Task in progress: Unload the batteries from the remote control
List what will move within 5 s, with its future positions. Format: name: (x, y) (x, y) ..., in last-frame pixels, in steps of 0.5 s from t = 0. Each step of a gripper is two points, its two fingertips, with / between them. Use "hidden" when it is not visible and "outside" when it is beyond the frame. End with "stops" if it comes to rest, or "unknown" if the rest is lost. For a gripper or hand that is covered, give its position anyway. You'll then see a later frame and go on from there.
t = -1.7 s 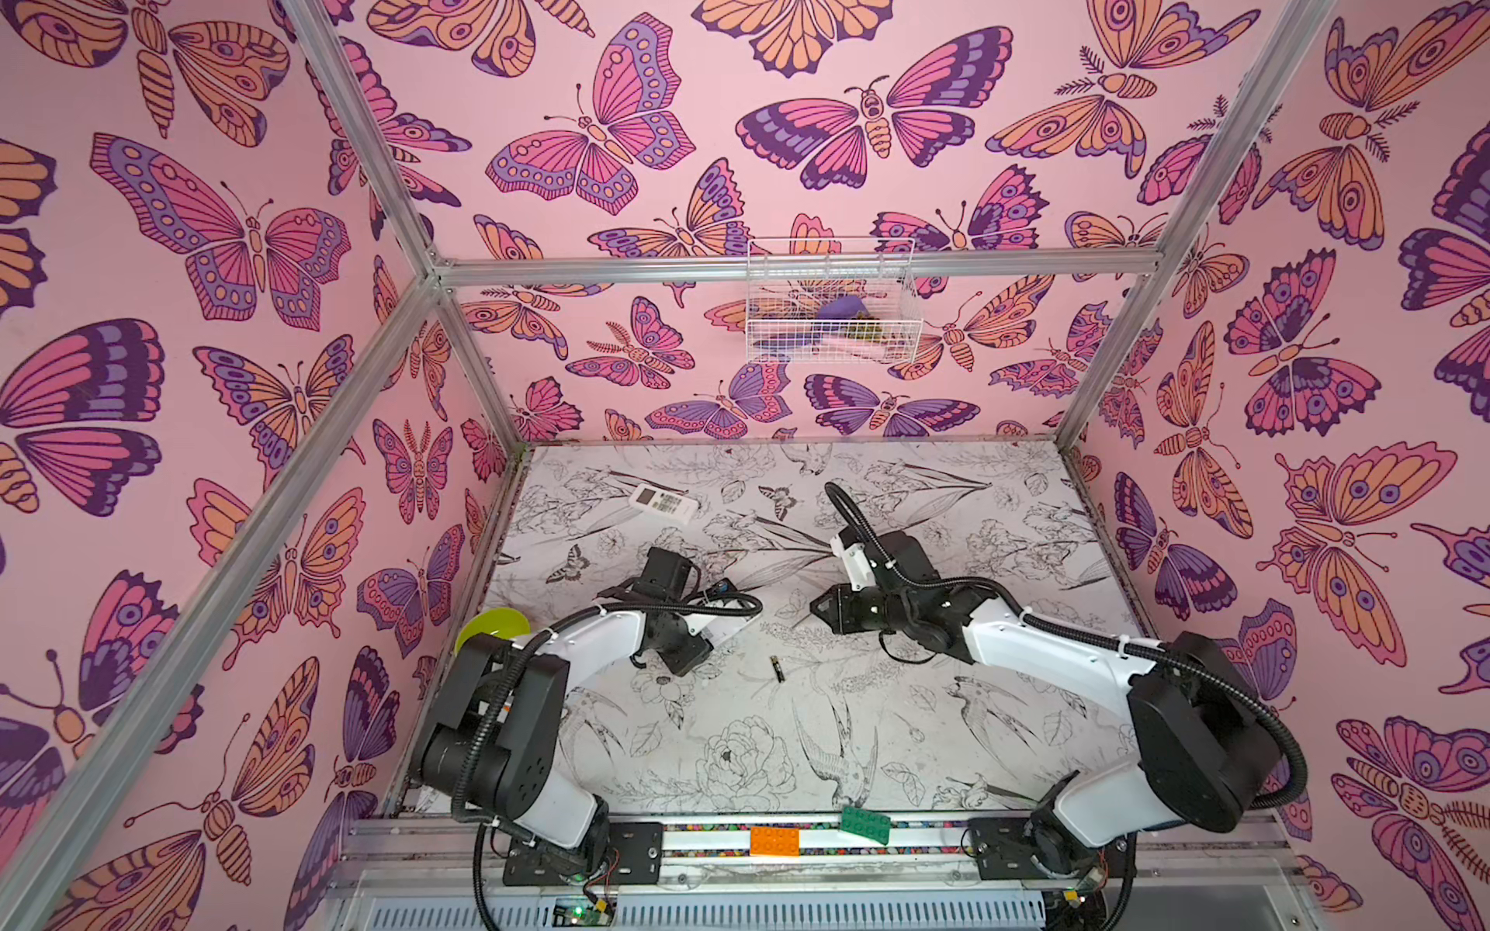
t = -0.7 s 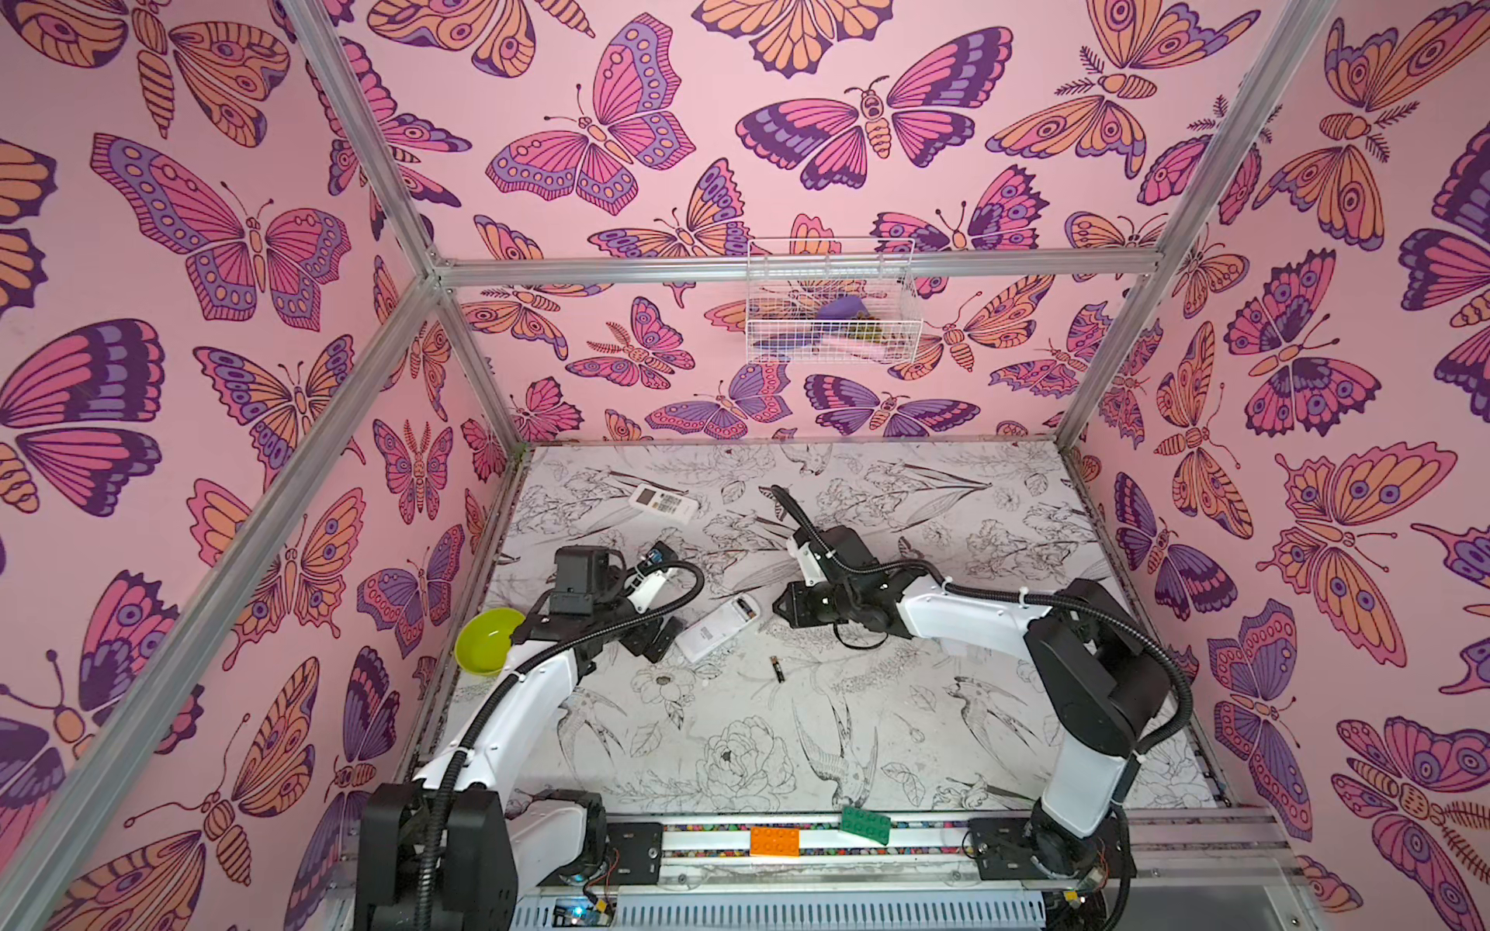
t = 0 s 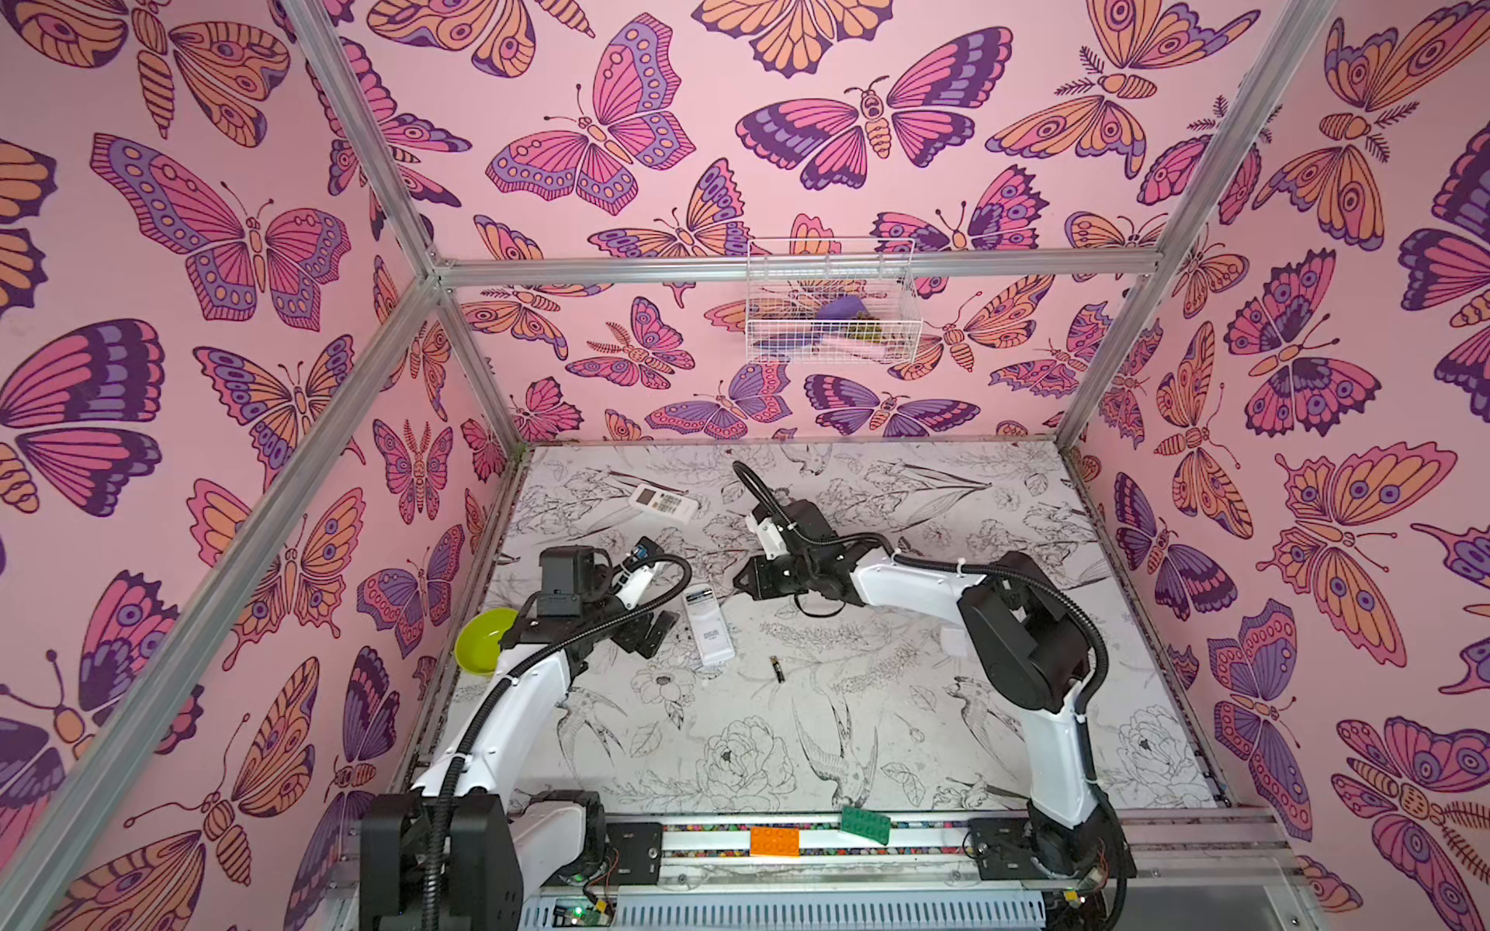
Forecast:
small black battery: (699, 598) (682, 628) (670, 654) hidden hidden hidden hidden hidden hidden hidden hidden
thin screwdriver with clear handle: (733, 589) (710, 598) (693, 607) (701, 607) (710, 601) (713, 602) (706, 616) stops
robot's left gripper: (629, 583)/(675, 617) (628, 580)/(674, 617) (633, 586)/(676, 625) (645, 601)/(682, 646) (646, 617)/(679, 658) (660, 637)/(687, 678) stops
robot's right gripper: (734, 582)/(740, 581) (707, 583)/(713, 582) (686, 602)/(691, 601) (702, 585)/(707, 585) (711, 594)/(716, 596) (709, 602)/(714, 604) (705, 620)/(710, 622) (699, 624)/(705, 627) stops

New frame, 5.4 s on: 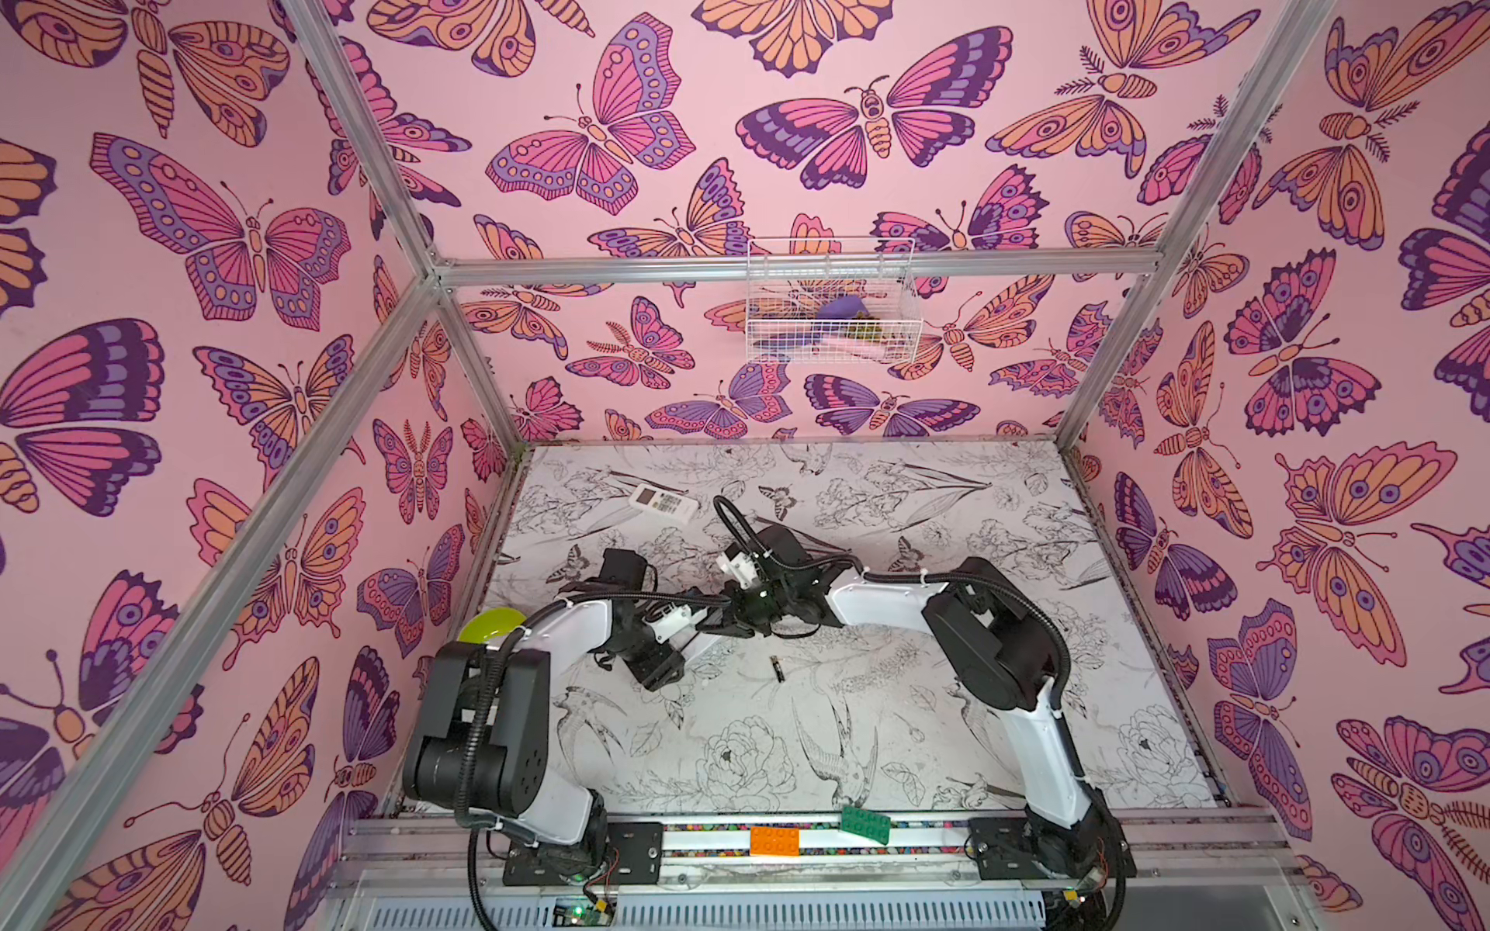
thin screwdriver with clear handle: (699, 628) (695, 626) (694, 627) (696, 628) (697, 626) (745, 591) (782, 583) (819, 575) (841, 573) (858, 588) (875, 609)
robot's left gripper: (658, 650)/(679, 678) (659, 656)/(676, 679) (659, 655)/(676, 678) (656, 643)/(680, 673) (642, 639)/(670, 670) (631, 662)/(653, 695) (632, 694)/(643, 716) (633, 698)/(635, 702) (641, 677)/(643, 681) (699, 640)/(700, 645) (761, 654)/(762, 659)
robot's right gripper: (696, 626)/(702, 628) (692, 627)/(699, 627) (688, 627)/(693, 629) (690, 626)/(695, 628) (692, 627)/(697, 629) (748, 584)/(753, 586) (789, 584)/(795, 585) (824, 569)/(829, 571) (847, 565)/(852, 568) (863, 574)/(868, 576) (878, 600)/(884, 602)

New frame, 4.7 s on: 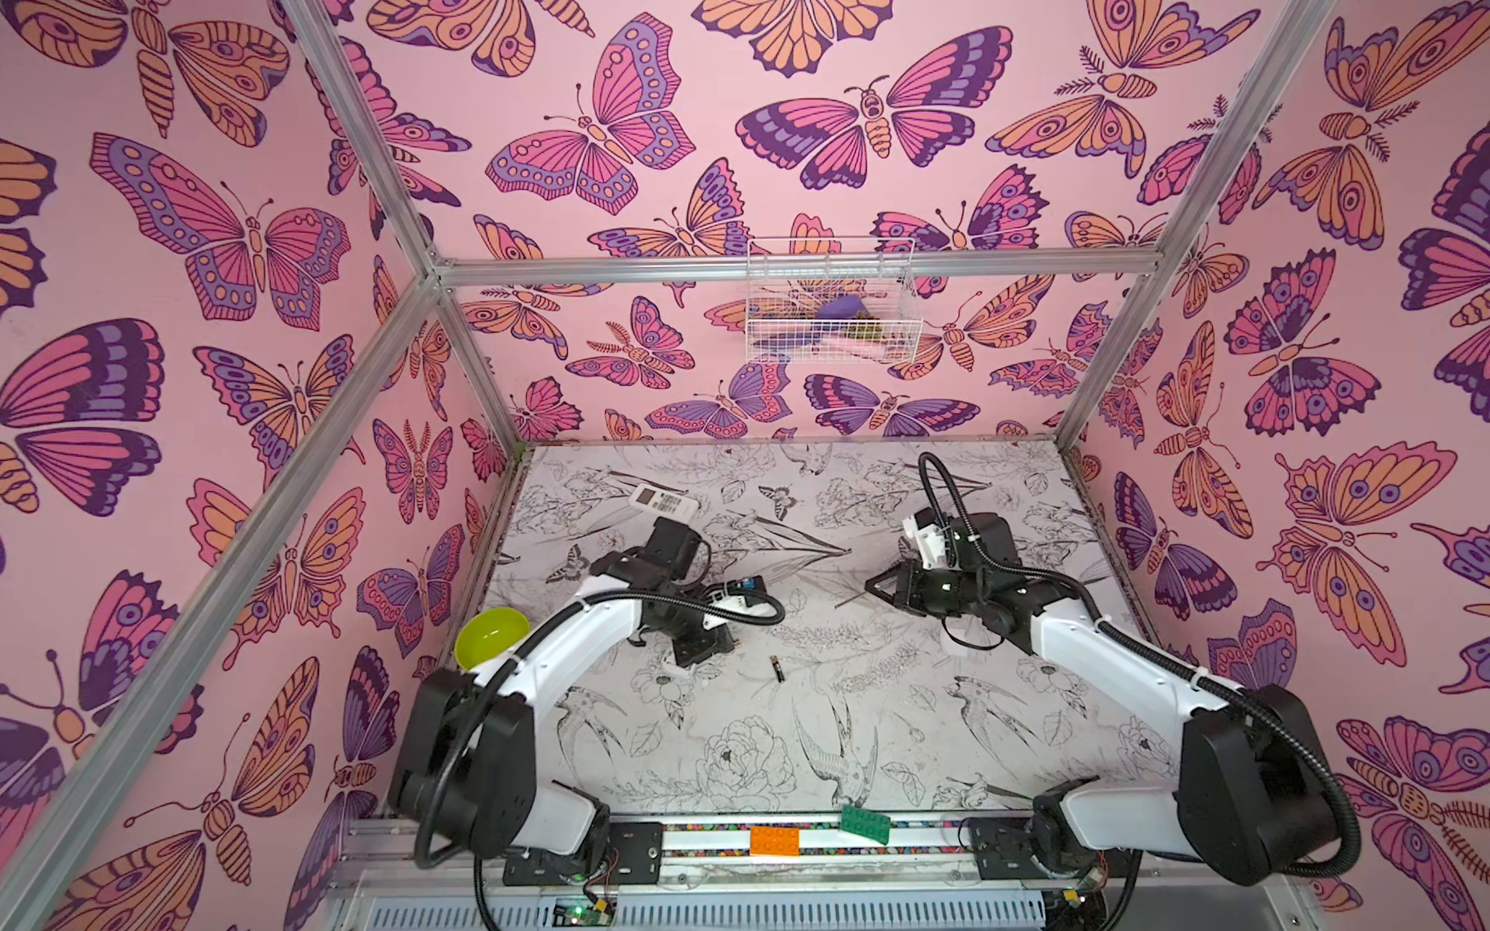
thin screwdriver with clear handle: (864, 594) (880, 617) (882, 614) (880, 619) (873, 625) (867, 622) (869, 625) (858, 621) (827, 610) stops
robot's left gripper: (729, 643)/(730, 648) (760, 648)/(762, 652) (765, 649)/(771, 658) (759, 635)/(773, 654) (726, 599)/(751, 625) (673, 584)/(712, 609) (629, 574)/(677, 590) (615, 569)/(665, 582) (610, 568)/(661, 580) (604, 565)/(660, 577) (595, 519)/(656, 533)
robot's right gripper: (867, 585)/(873, 587) (882, 610)/(887, 612) (884, 609)/(890, 611) (888, 609)/(895, 611) (874, 620)/(881, 622) (865, 617)/(871, 619) (860, 615)/(868, 620) (873, 620)/(887, 628) (878, 618)/(897, 628) (886, 593)/(930, 608) (938, 589)/(992, 595)

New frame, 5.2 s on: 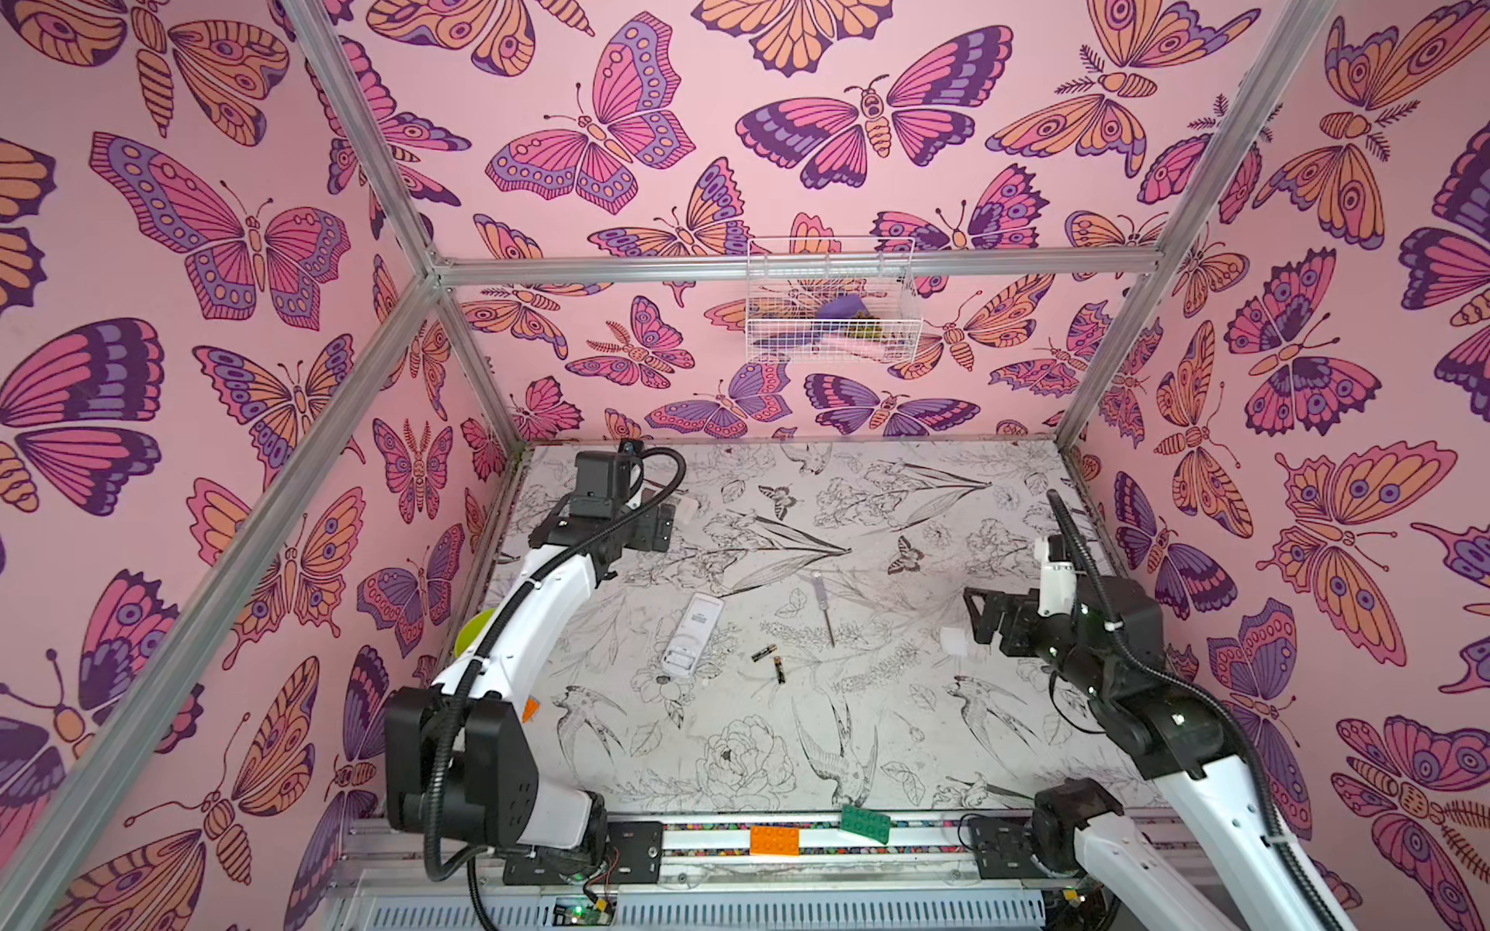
white remote control with display: (663, 500) (663, 500) (663, 500) hidden hidden hidden hidden hidden hidden hidden (731, 498)
robot's left gripper: (601, 508)/(662, 518) (611, 494)/(669, 488) (633, 498)/(685, 486) (647, 508)/(695, 498) (650, 512)/(697, 502) (653, 519)/(694, 509) (657, 531)/(691, 521) (652, 539)/(695, 527) (647, 528)/(682, 515) (655, 526)/(681, 518) (705, 509)/(735, 507)
robot's right gripper: (967, 592)/(1028, 596) (1008, 616)/(1079, 621) (1000, 643)/(1069, 637) (996, 644)/(1065, 637) (998, 643)/(1067, 637) (997, 644)/(1065, 637) (998, 644)/(1066, 637) (999, 644)/(1067, 636) (998, 645)/(1066, 636) (997, 645)/(1065, 636) (975, 653)/(1033, 629)

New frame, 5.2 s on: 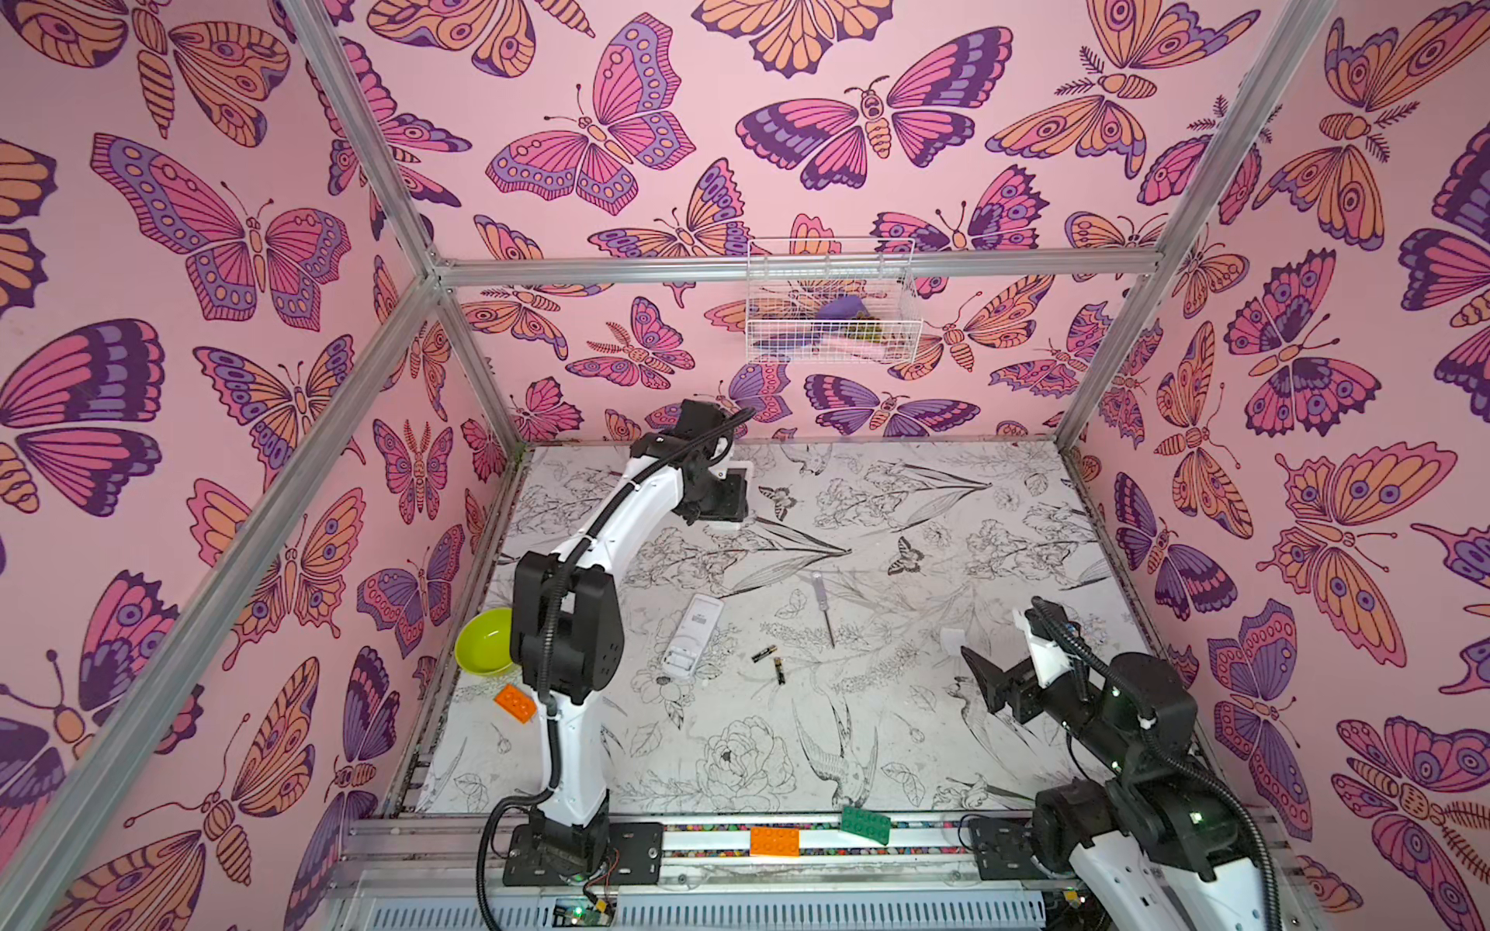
white remote control with display: (731, 498) (756, 544) (766, 598) (766, 605) (760, 612) (751, 619) (742, 626) (747, 624) (759, 620) (756, 617) (751, 595)
robot's left gripper: (717, 511)/(747, 512) (737, 570)/(761, 584) (745, 610)/(761, 631) (745, 616)/(759, 639) (745, 618)/(759, 643) (743, 620)/(756, 646) (725, 599)/(745, 632) (723, 583)/(741, 624) (734, 599)/(746, 639) (741, 619)/(743, 629) (729, 590)/(734, 596)
robot's right gripper: (963, 648)/(1016, 615) (904, 645)/(936, 587) (846, 647)/(856, 584) (815, 636)/(804, 587) (791, 618)/(779, 594) (787, 615)/(783, 608) (795, 632)/(792, 621) (795, 636)/(797, 624) (779, 639)/(780, 628) (779, 644)/(779, 632) (793, 628)/(809, 601)

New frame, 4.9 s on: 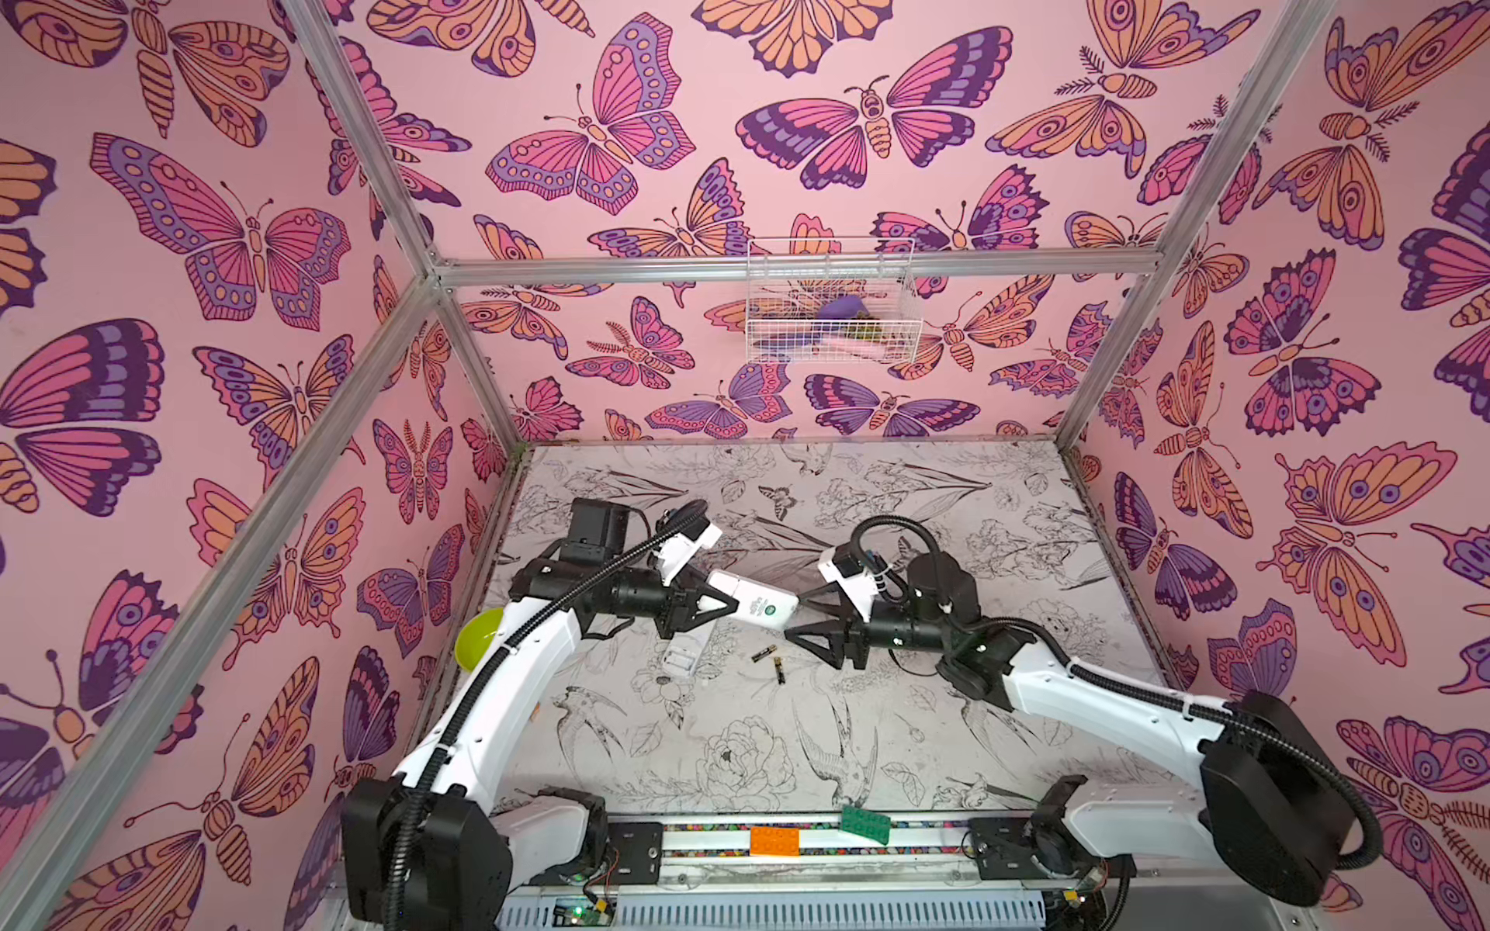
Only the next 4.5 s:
white remote control with display: (752, 600) (752, 580) (761, 574) (764, 566) (772, 562) (779, 551) (774, 546) (753, 554) stops
robot's left gripper: (732, 598)/(736, 604) (734, 577)/(739, 579) (747, 575)/(751, 575) (751, 573)/(756, 572) (740, 572)/(753, 568) (697, 562)/(720, 555) (646, 539)/(684, 542) (634, 545)/(679, 557) stops
robot's right gripper: (786, 635)/(798, 602) (799, 600)/(817, 595) (781, 573)/(793, 575) (778, 569)/(780, 571) (787, 563)/(788, 564) (798, 550)/(799, 552) (785, 544)/(788, 546) (761, 550)/(767, 550) (767, 557)/(774, 556) (748, 548)/(756, 546)

